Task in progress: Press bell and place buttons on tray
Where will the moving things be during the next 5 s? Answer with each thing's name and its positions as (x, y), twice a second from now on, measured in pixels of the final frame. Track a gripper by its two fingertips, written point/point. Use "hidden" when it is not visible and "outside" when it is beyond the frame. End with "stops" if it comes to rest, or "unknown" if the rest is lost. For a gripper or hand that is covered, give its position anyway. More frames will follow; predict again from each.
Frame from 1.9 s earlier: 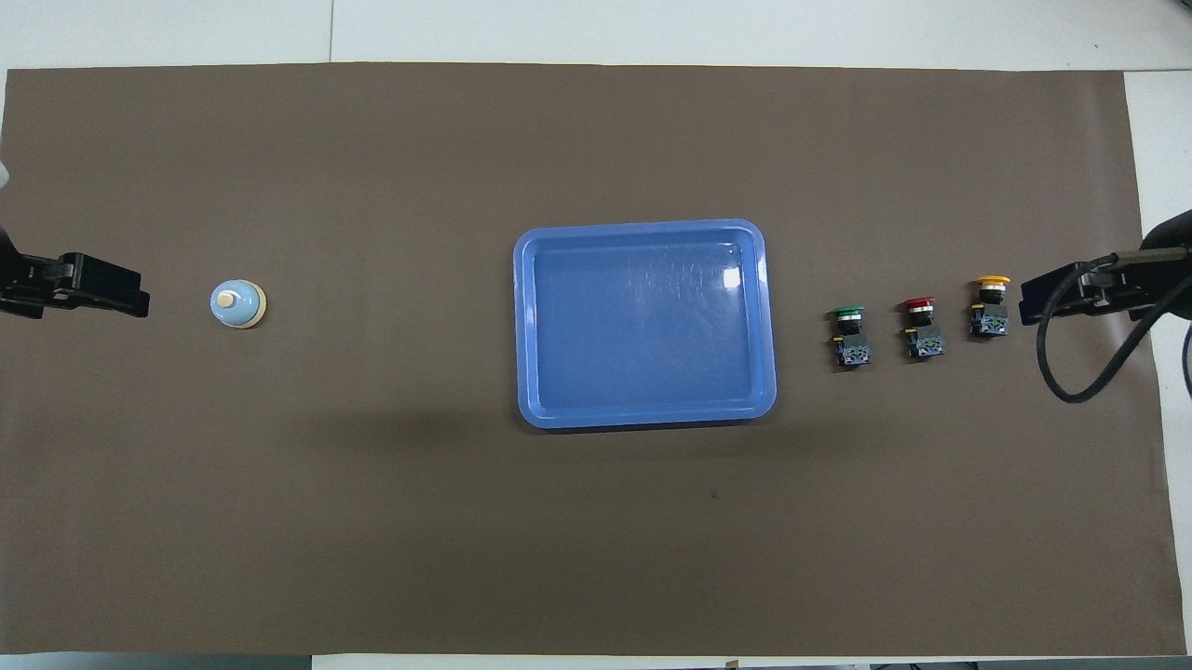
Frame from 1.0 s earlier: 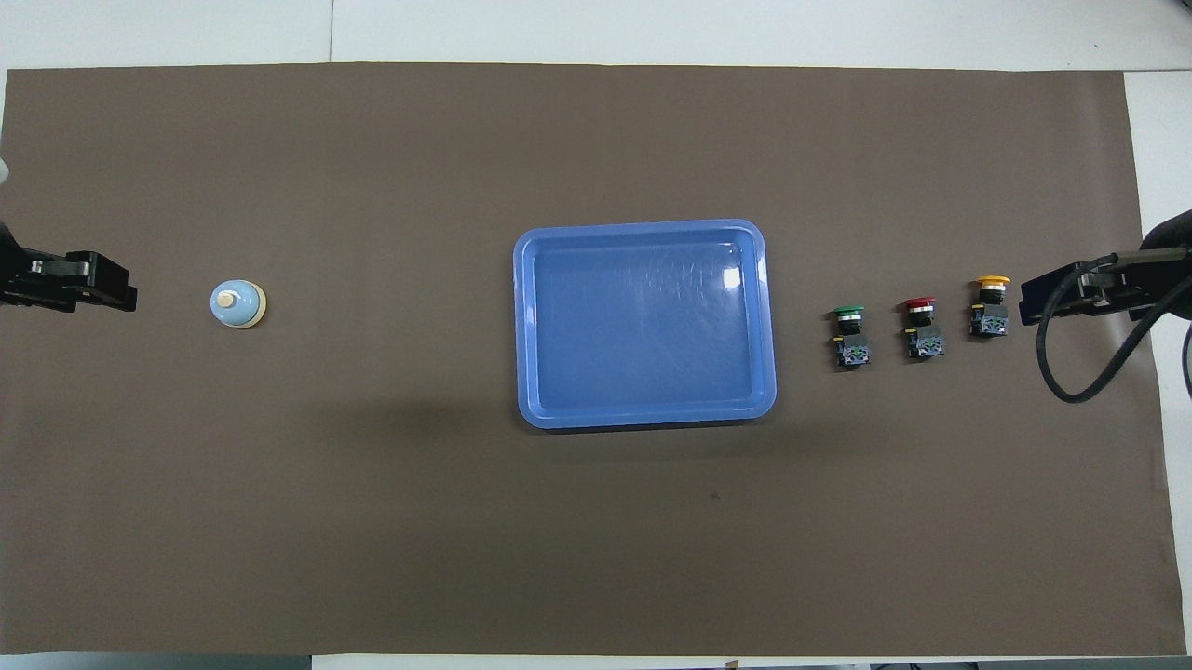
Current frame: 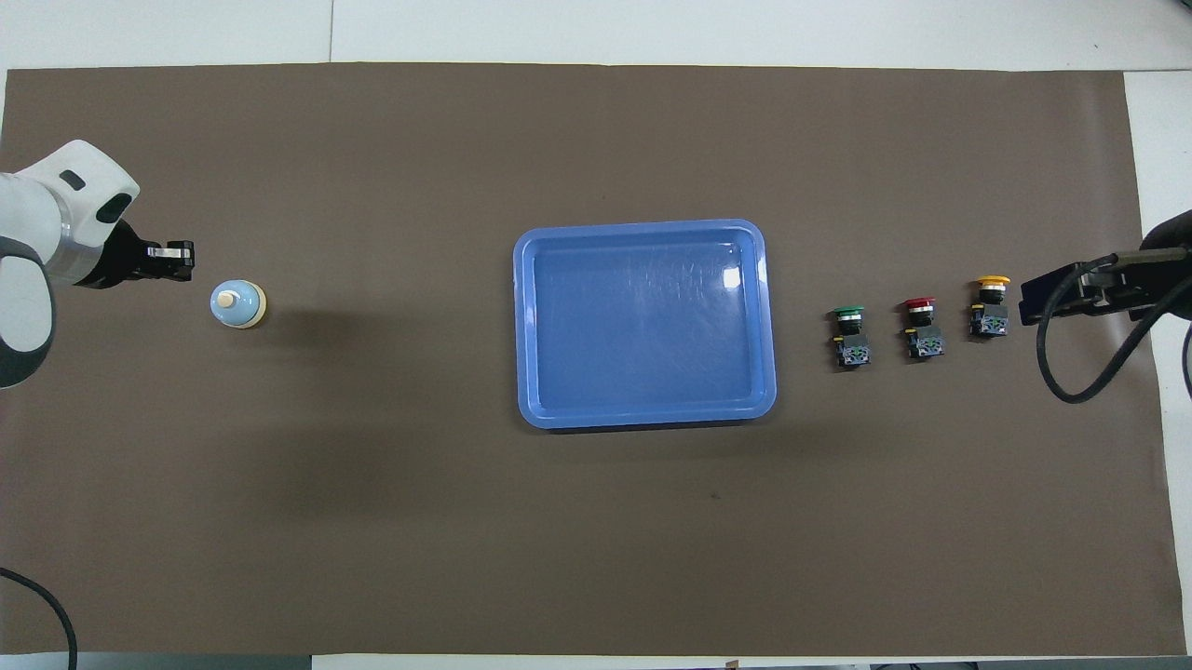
yellow push button: (991, 307) (991, 307) (991, 307) (991, 307) (991, 307) (991, 307) (991, 307) (991, 307) (991, 307) (996, 305) (899, 302)
robot's left gripper: (166, 263)/(166, 263) (190, 270)/(190, 270) (204, 286)/(203, 286) (203, 289)/(202, 289) (174, 278)/(112, 281) (128, 339)/(30, 343) (149, 351)/(50, 351) (157, 346)/(61, 346) (142, 340)/(41, 339) (128, 334)/(26, 334) (120, 277)/(15, 277)
robot's right gripper: (1135, 307)/(1032, 311) (1135, 307)/(1032, 311) (1135, 307)/(1032, 311) (1135, 307)/(1032, 311) (1135, 307)/(1032, 311) (1134, 303)/(1032, 306) (1056, 309)/(975, 307) (1043, 320)/(971, 316) (1051, 328)/(983, 324) (1026, 324)/(980, 322) (985, 304)/(956, 306)

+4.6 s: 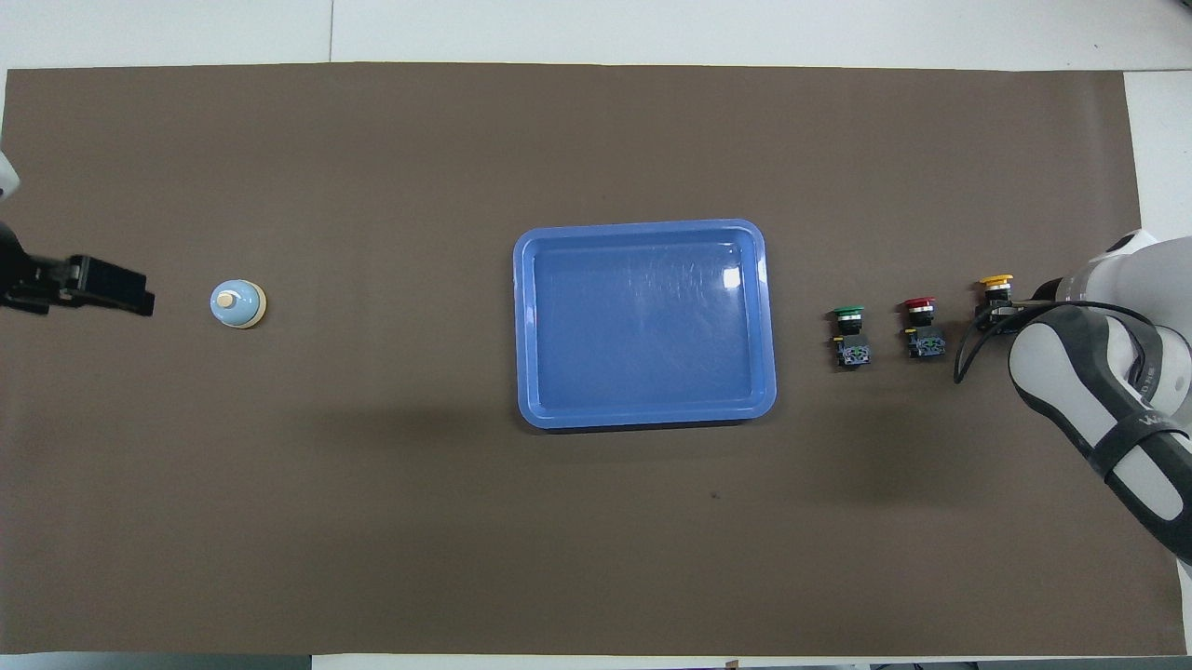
yellow push button: (996, 305) (882, 301) (768, 297) (731, 307) (716, 320) stops
robot's left gripper: (125, 308)/(22, 308) (120, 277)/(15, 277) (120, 277)/(15, 277) (128, 293)/(25, 292) (144, 328)/(44, 327) (148, 338)/(48, 337) (136, 342)/(34, 341) stops
robot's right gripper: (1023, 322)/(982, 320) (969, 295)/(939, 297) (793, 307)/(763, 305) (755, 326)/(726, 322) (738, 339)/(697, 334) (844, 287)/(774, 282) (934, 289)/(866, 291) (954, 305)/(889, 311) (951, 312)/(890, 327) (928, 316)/(902, 322) (863, 283)/(834, 288)

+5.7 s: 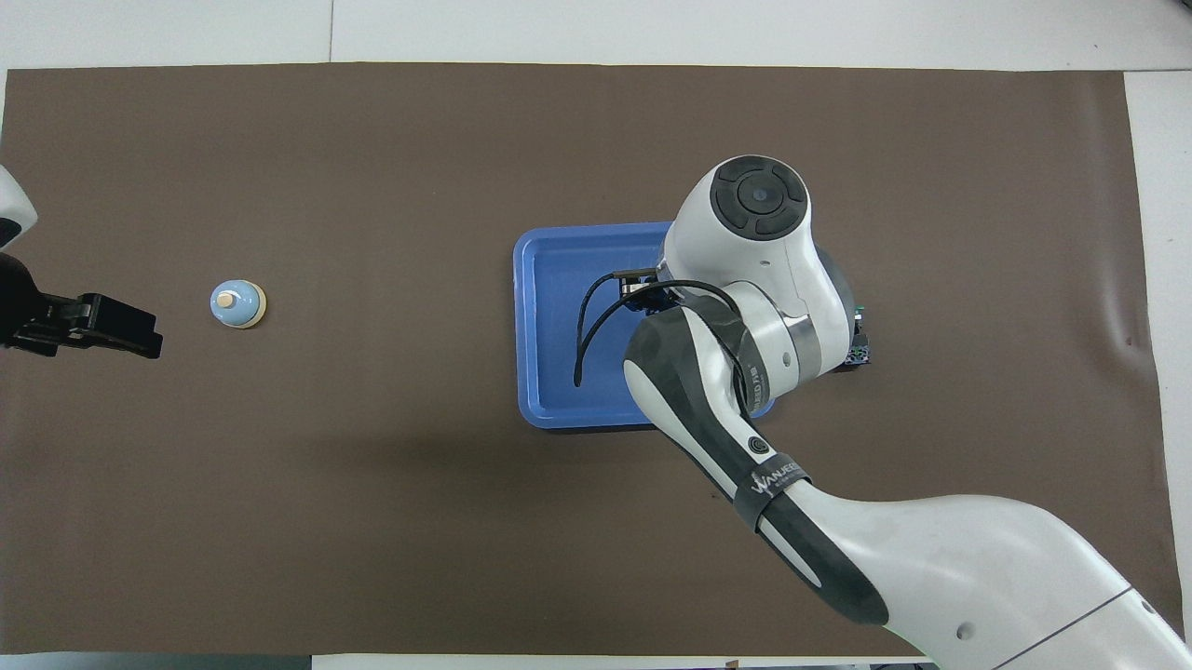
green push button: (851, 337) (851, 337) (851, 337) hidden hidden hidden hidden (843, 331) (827, 307) hidden (592, 331)
robot's right gripper: (682, 305)/(653, 305) (662, 318)/(634, 319) (671, 320)/(625, 320) (760, 284)/(689, 285) (851, 304)/(782, 303) (870, 332)/(804, 329) (870, 335)/(806, 333) (855, 337)/(822, 337) (832, 303)/(800, 304) (678, 306)/(646, 303) (603, 321)/(572, 319)

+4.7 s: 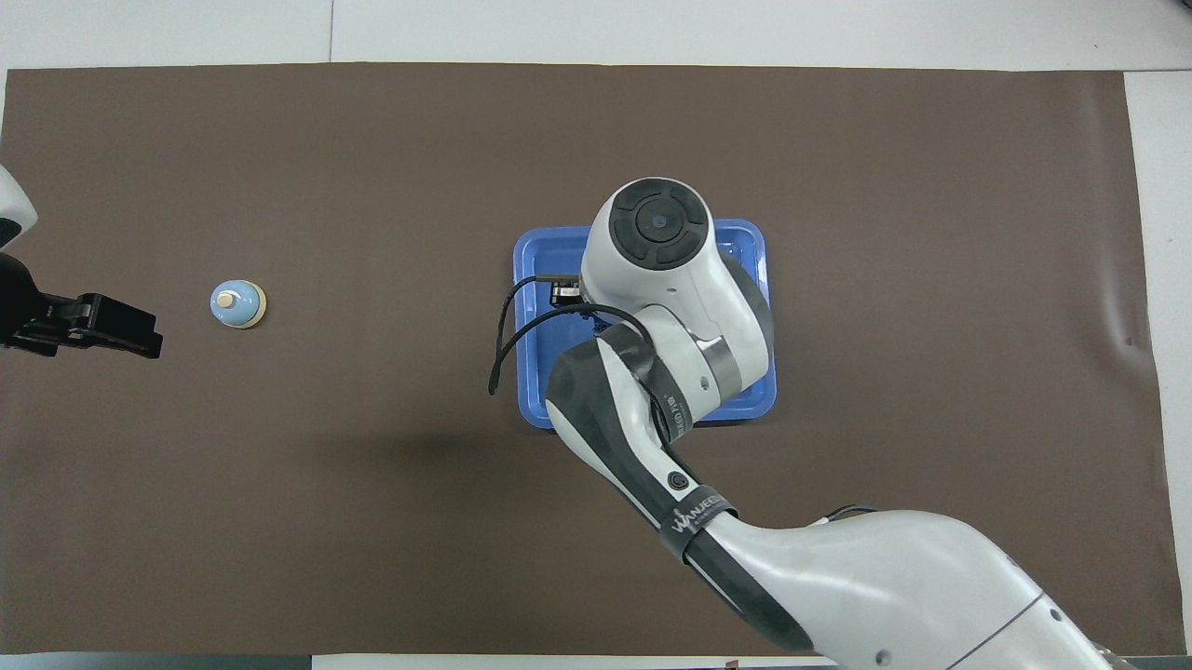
robot's right gripper: (623, 312)/(591, 309) (605, 324)/(574, 322) (626, 331)/(566, 326) (717, 272)/(641, 275) (906, 256)/(813, 270) (1054, 282)/(959, 293) (1067, 291)/(972, 300) (1076, 284)/(981, 291) (1072, 314)/(979, 320) (1075, 321)/(981, 327) (1085, 315)/(991, 317)

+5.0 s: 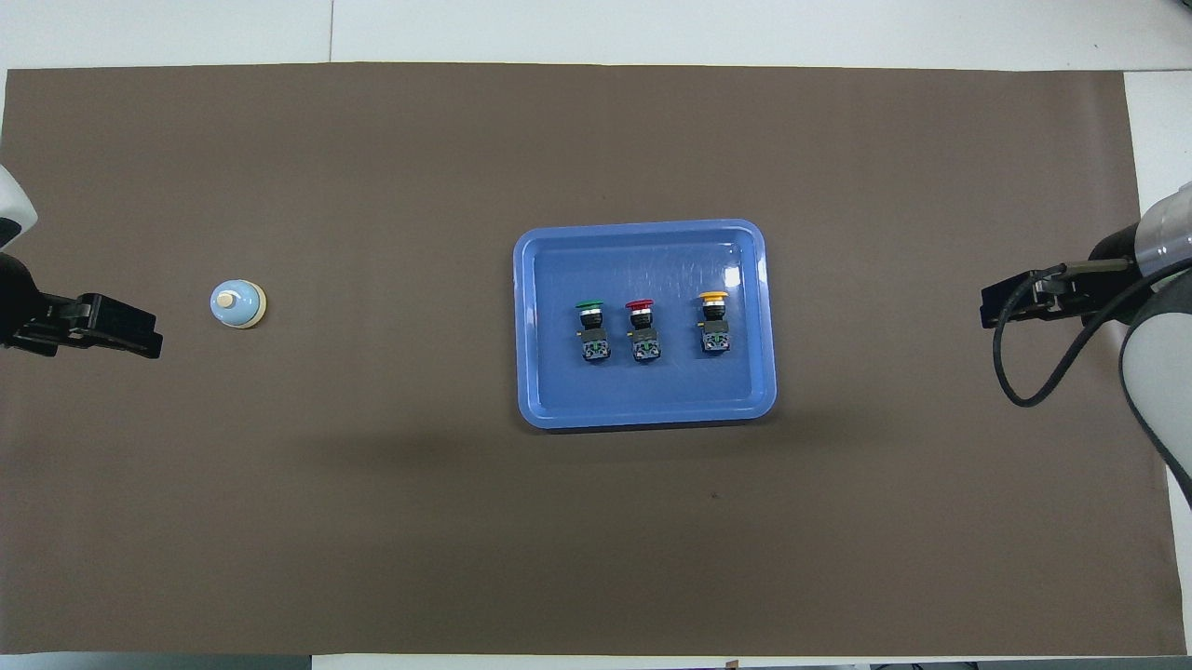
robot's left gripper: (133, 342)/(30, 342) (133, 342)/(30, 342) (133, 342)/(30, 342) (133, 342)/(30, 342) (133, 342)/(30, 342) (133, 342)/(30, 342) (144, 313)/(112, 314) (196, 309)/(195, 309) (203, 295)/(202, 296) (210, 295)/(209, 295) (212, 289)/(169, 291)

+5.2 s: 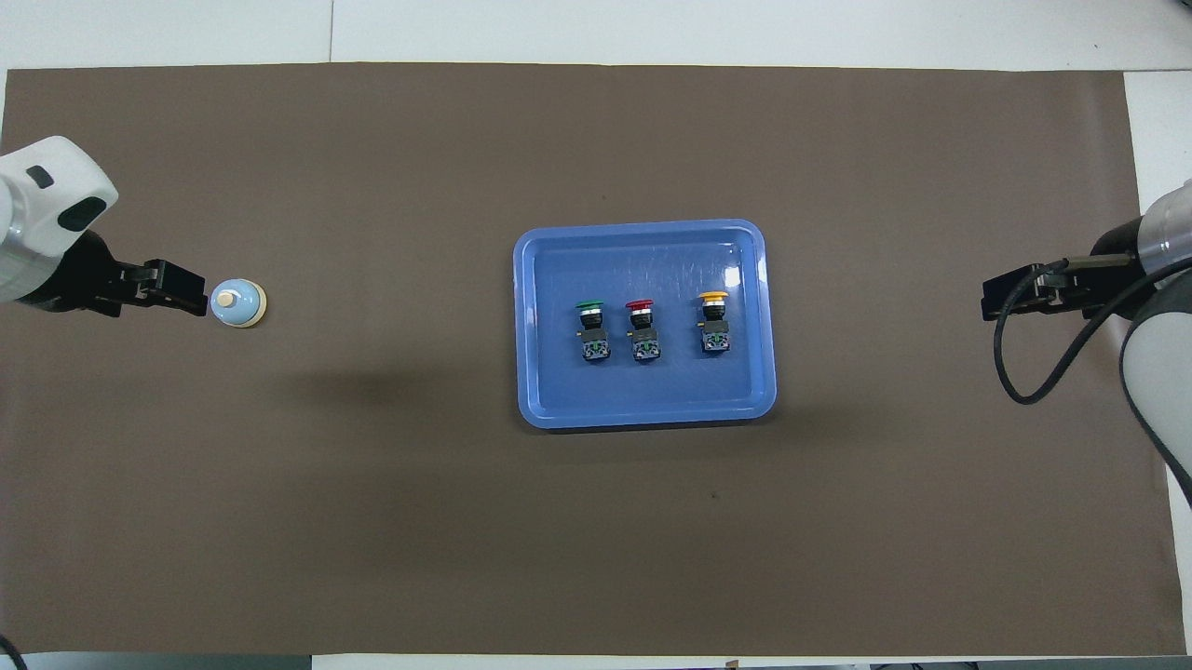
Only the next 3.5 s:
robot's left gripper: (183, 298)/(104, 300) (158, 322)/(63, 324) (154, 322)/(59, 325) (124, 317)/(22, 318) (123, 317)/(20, 318) (122, 316)/(19, 317) (116, 293)/(12, 295) (116, 293)/(12, 295)

